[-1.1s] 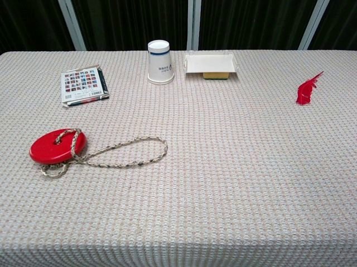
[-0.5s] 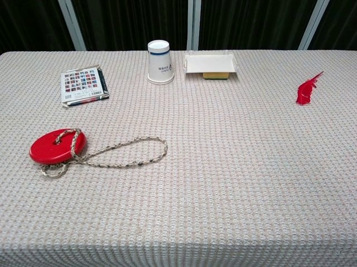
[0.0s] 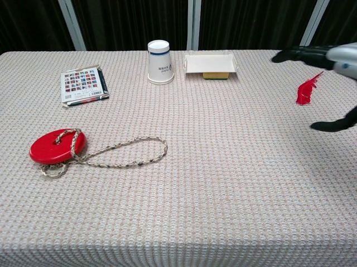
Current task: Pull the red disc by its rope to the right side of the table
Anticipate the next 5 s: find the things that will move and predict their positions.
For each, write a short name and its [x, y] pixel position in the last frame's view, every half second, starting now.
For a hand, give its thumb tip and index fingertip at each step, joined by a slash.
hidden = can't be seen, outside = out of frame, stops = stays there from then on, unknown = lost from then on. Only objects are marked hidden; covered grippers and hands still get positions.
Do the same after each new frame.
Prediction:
red disc with rope: [58, 146] [58, 146] [58, 146] [58, 146] [58, 146] [58, 146] [59, 146] [68, 145] [167, 144] [278, 141] [327, 139]
five-fingered robot hand: [311, 126]/[272, 60] [220, 157]/[170, 103] [189, 172]/[139, 125] [182, 176]/[135, 135] [179, 175]/[135, 136] [172, 162]/[133, 129] [169, 143]/[156, 139] [186, 120]/[184, 126] [316, 104]/[311, 109] outside outside

